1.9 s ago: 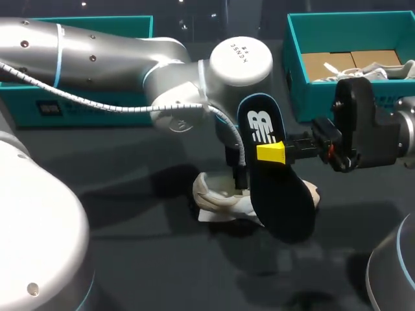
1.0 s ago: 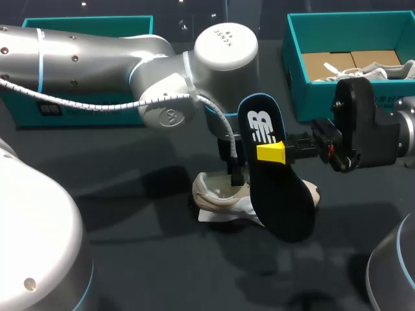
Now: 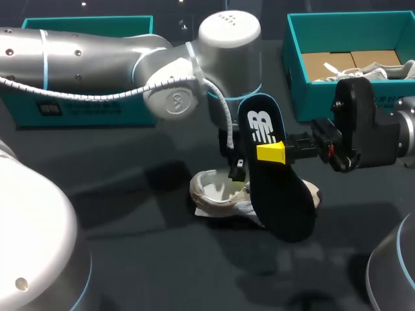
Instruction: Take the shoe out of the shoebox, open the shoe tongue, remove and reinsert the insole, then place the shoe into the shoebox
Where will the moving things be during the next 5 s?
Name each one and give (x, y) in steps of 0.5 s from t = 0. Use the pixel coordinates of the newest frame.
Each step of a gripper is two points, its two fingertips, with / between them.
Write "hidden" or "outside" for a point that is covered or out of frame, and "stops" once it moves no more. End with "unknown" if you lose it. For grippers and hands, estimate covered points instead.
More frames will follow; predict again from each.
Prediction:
beige and white sneaker: (252, 196) (248, 190) (240, 190) (231, 191) (231, 200) (231, 210) (231, 218) stops
robot's left gripper: (241, 185)/(241, 186) (237, 177)/(237, 177) (238, 171)/(237, 172) (235, 173)/(234, 174) (234, 191)/(233, 191) (237, 199)/(236, 199) (240, 203)/(239, 203) (258, 195)/(238, 194) (268, 162)/(230, 166) (273, 141)/(237, 152) (272, 127)/(240, 144)

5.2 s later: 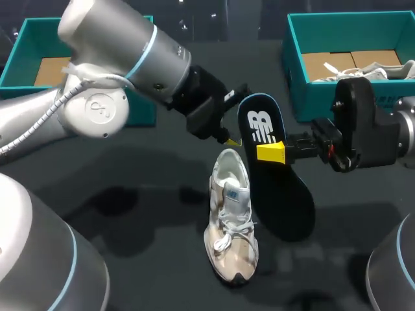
black and blue insole: (274, 171) (274, 171) (274, 171) (299, 152) (307, 130) (310, 114) (305, 109) (291, 110) (278, 111) (270, 111) (265, 111)
robot's left gripper: (271, 122)/(242, 143) (270, 87)/(250, 115) (258, 81)/(248, 111) (245, 76)/(240, 108) (237, 77)/(231, 109) (237, 77)/(231, 109) (242, 80)/(236, 113) (250, 78)/(243, 111) (258, 77)/(253, 110) (263, 86)/(260, 106) (264, 91)/(262, 103)
robot's right gripper: (255, 153)/(255, 152) (255, 153)/(255, 152) (255, 153)/(255, 152) (284, 127)/(284, 126) (287, 110)/(287, 110) (294, 82)/(293, 83) (283, 76)/(283, 77) (269, 70)/(269, 71) (260, 74)/(260, 76) (252, 77)/(251, 79) (249, 77)/(249, 79)

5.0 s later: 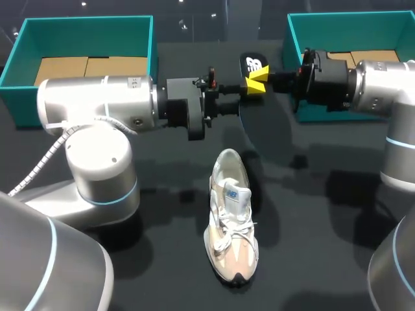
black and blue insole: (265, 111) (265, 107) (263, 105) (246, 107) (227, 106) (226, 95) (224, 68) (219, 68) (214, 77) (211, 91) (222, 111)
robot's left gripper: (264, 91)/(262, 103) (263, 95)/(262, 101) (263, 98)/(262, 100) (240, 101)/(240, 103) (223, 104)/(222, 106) (223, 99)/(223, 102) (220, 82)/(220, 84) (218, 77)/(218, 78) (214, 83)/(214, 82) (214, 85)/(215, 84) (223, 103)/(224, 101)
robot's right gripper: (249, 77)/(249, 79) (248, 78)/(248, 80) (250, 75)/(249, 81) (268, 70)/(261, 100) (282, 72)/(274, 103) stops

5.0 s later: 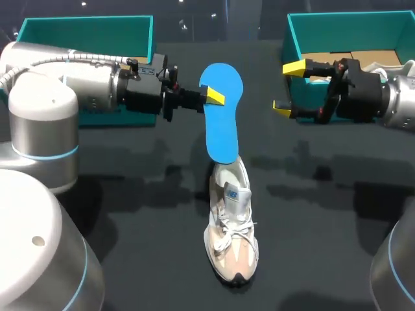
black and blue insole: (222, 111) (228, 117) (230, 117) (233, 118) stops
robot's left gripper: (223, 103)/(224, 101) (228, 108)/(228, 107) (234, 109)/(235, 107) stops
robot's right gripper: (282, 72)/(273, 103) (282, 72)/(273, 103) (280, 65)/(281, 96) (282, 46)/(298, 78) (277, 40)/(305, 68) (268, 36)/(303, 61) (233, 30)/(274, 50) (213, 36)/(260, 48) (197, 44)/(245, 52) (187, 42)/(235, 48) (206, 37)/(253, 48)

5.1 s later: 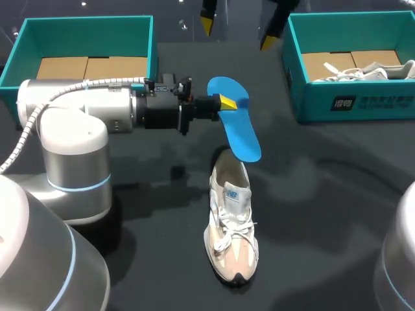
black and blue insole: (235, 119) (235, 119) (235, 119) (235, 119) (235, 119) (235, 119) (235, 119) (231, 98) (229, 80) (227, 64) (227, 55)
robot's left gripper: (235, 109)/(236, 107) (235, 108)/(236, 107) (235, 108)/(236, 107) (235, 108)/(236, 107) (235, 108)/(236, 107) (235, 109)/(236, 107) (235, 109)/(236, 107) (233, 93)/(234, 92) (233, 75)/(233, 74) (232, 69)/(233, 70) (226, 69)/(226, 71)
robot's right gripper: (209, 36)/(256, 49) (228, 41)/(270, 62) (245, 51)/(280, 79) (263, 57)/(288, 89) (272, 74)/(285, 107) (273, 84)/(275, 116) (272, 86)/(271, 117) (271, 86)/(267, 116) stops

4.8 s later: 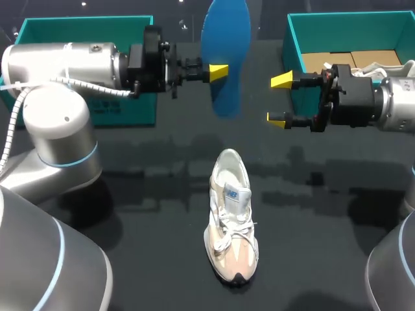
black and blue insole: (226, 54) (227, 57) (224, 73) (221, 85) (221, 92) (224, 96) (227, 100) (231, 102) (233, 103) (237, 105) (242, 104)
robot's left gripper: (227, 69)/(227, 70) (226, 73)/(226, 76) (223, 79)/(223, 81) (219, 83)/(219, 85) (218, 85)/(218, 88) (224, 93)/(224, 94) (227, 96)/(226, 98) (231, 97)/(231, 99) (231, 99)/(231, 100) (218, 95)/(215, 114) (201, 89)/(193, 125)
robot's right gripper: (270, 85)/(267, 115) (270, 85)/(267, 115) (270, 85)/(267, 115) (270, 85)/(267, 115) (266, 90)/(263, 120) (248, 101)/(248, 130) (236, 105)/(235, 126) (227, 111)/(228, 123) (227, 117)/(227, 118) (233, 116)/(233, 117) (240, 117)/(239, 118)

